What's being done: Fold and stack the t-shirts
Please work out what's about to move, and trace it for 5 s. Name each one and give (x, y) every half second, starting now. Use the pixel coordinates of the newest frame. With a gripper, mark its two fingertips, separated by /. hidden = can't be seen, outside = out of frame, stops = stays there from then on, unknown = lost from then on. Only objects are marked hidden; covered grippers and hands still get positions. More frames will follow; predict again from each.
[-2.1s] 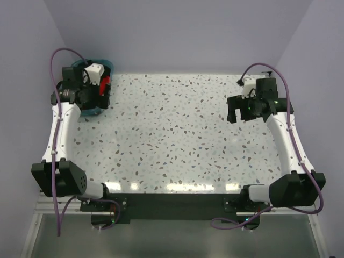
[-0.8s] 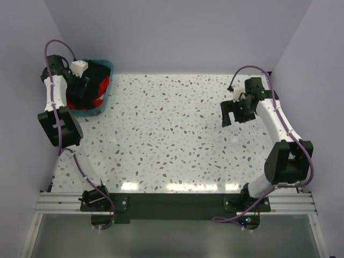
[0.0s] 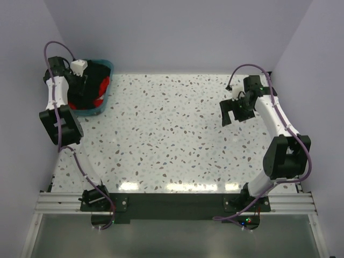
black t-shirt: (87, 86) (85, 84) (82, 65) (140, 43) (161, 93) (169, 146) (169, 146) (169, 146) (169, 146) (168, 144) (166, 139)
robot's left gripper: (76, 90)/(85, 93) (78, 82)/(78, 82) (75, 27)/(75, 27) outside (125, 22)/(126, 23) (103, 94)/(118, 100) (166, 137)/(165, 154) (207, 149)/(199, 166) (204, 156)/(200, 161) (189, 132)/(189, 132) (129, 91)/(129, 91)
robot's right gripper: (223, 125)/(238, 121) (224, 126)/(239, 121) (225, 124)/(241, 118) (232, 117)/(250, 111) (238, 116)/(256, 110) (225, 138)/(239, 130) (221, 148)/(229, 144) (221, 148)/(231, 146) (224, 148)/(234, 146) (223, 146)/(233, 144) (214, 140)/(224, 137)

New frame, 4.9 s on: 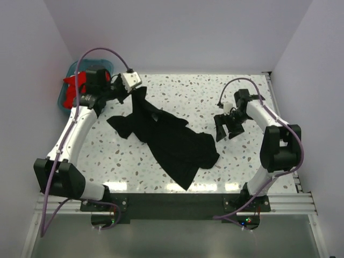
black t-shirt: (167, 140) (164, 138) (165, 133) (180, 109) (172, 127) (172, 129) (172, 131) (173, 133) (173, 133) (173, 131) (173, 134)
robot's left gripper: (137, 90)/(137, 90) (120, 90)/(120, 90) (116, 80)/(116, 80) (112, 73)/(112, 73) (115, 107)/(115, 107) (118, 123)/(118, 123) (118, 123)/(118, 123) (118, 123)/(118, 123) (118, 123)/(118, 123) (120, 129)/(120, 129) (116, 146)/(117, 157)
robot's right gripper: (217, 141)/(228, 138) (205, 138)/(216, 135) (215, 127)/(215, 127) (235, 88)/(235, 88) (229, 147)/(230, 145) (219, 142)/(223, 138) (214, 148)/(217, 144) (215, 149)/(217, 147) (217, 150)/(217, 150) (235, 135)/(235, 135) (237, 145)/(237, 145)

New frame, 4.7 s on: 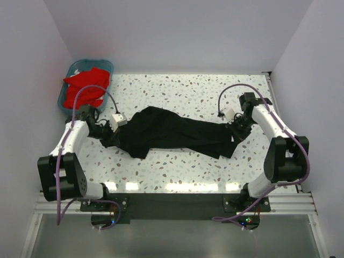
black t-shirt: (173, 133) (173, 135) (172, 136) (173, 137) (174, 135) (176, 133) (174, 108) (174, 88) (181, 56) (188, 32) (178, 93)
robot's left gripper: (120, 144)/(120, 144) (118, 146)/(118, 158) (120, 152)/(115, 165) (124, 159)/(119, 169) (123, 160)/(119, 166) (127, 126)/(127, 126) (109, 70)/(109, 70) (67, 32)/(67, 32) (93, 12)/(93, 12) outside (118, 116)/(118, 116)
robot's right gripper: (236, 144)/(236, 144) (237, 145)/(237, 145) (237, 145)/(237, 145) (237, 146)/(237, 146) (237, 146)/(237, 146) (238, 135)/(238, 135) (258, 83)/(258, 83) (297, 42)/(297, 42) (275, 26)/(275, 26) outside (245, 114)/(245, 114)

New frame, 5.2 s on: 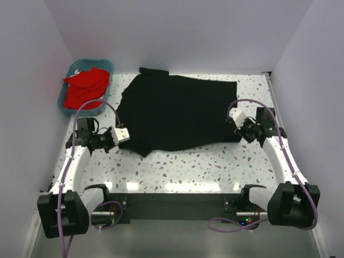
black t-shirt: (176, 112) (176, 121) (176, 130) (176, 134) (176, 133) (176, 121) stops
robot's left gripper: (122, 141)/(122, 141) (119, 161)/(119, 167) (120, 143)/(119, 158) (128, 134)/(132, 143) (128, 130)/(132, 134) (128, 118)/(133, 121) (129, 123)/(135, 127) stops
robot's right gripper: (242, 133)/(242, 133) (245, 160)/(246, 155) (245, 158)/(250, 141) (237, 143)/(244, 135) (236, 133)/(241, 130) (233, 114)/(239, 110) (233, 132)/(237, 129) (231, 131)/(236, 129) (231, 127)/(235, 124) (232, 130)/(234, 129) (235, 129)/(235, 129)

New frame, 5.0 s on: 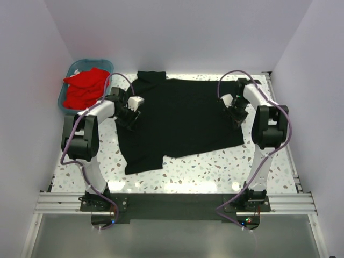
black t-shirt: (176, 119) (178, 121) (178, 121) (178, 121) (178, 123) (178, 125) (178, 127) (178, 132) (178, 136) stops
robot's left gripper: (129, 126)/(135, 130) (128, 129)/(133, 133) (133, 146)/(135, 152) (145, 161)/(144, 165) (157, 176)/(156, 181) (138, 132)/(140, 136) (127, 150)/(129, 153) (130, 137)/(134, 146) (130, 70)/(145, 78) (132, 76)/(146, 80) (132, 77)/(146, 81)
robot's right gripper: (235, 129)/(235, 129) (248, 156)/(252, 150) (240, 138)/(244, 135) (237, 139)/(240, 137) (237, 138)/(240, 136) (230, 138)/(233, 135) (235, 152)/(238, 149) (227, 137)/(234, 132) (225, 83)/(240, 75) (230, 89)/(238, 87) (231, 88)/(237, 87)

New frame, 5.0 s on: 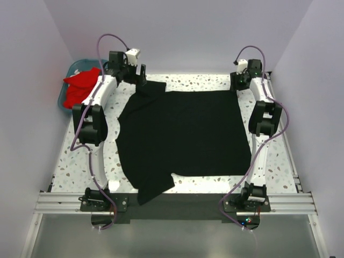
black t-shirt: (178, 136) (178, 136) (178, 136) (178, 136) (178, 136) (178, 134) (178, 134) (178, 135) (179, 139) (180, 145) (180, 146)
robot's left gripper: (132, 77)/(146, 81) (131, 80)/(144, 84) (129, 85)/(142, 88) (134, 82)/(144, 85) (142, 83)/(142, 83) (145, 73)/(145, 73) (140, 76)/(140, 76) (136, 84)/(136, 84) (132, 98)/(132, 98) (134, 120)/(134, 120) (135, 125)/(135, 125)
robot's right gripper: (230, 89)/(237, 88) (233, 90)/(233, 90) (233, 90)/(233, 90) (233, 91)/(233, 91) (233, 91)/(233, 91) (234, 87)/(234, 87) (236, 89)/(236, 89) (238, 91)/(238, 91) (239, 98)/(239, 98) (239, 111)/(239, 111) (239, 113)/(239, 113)

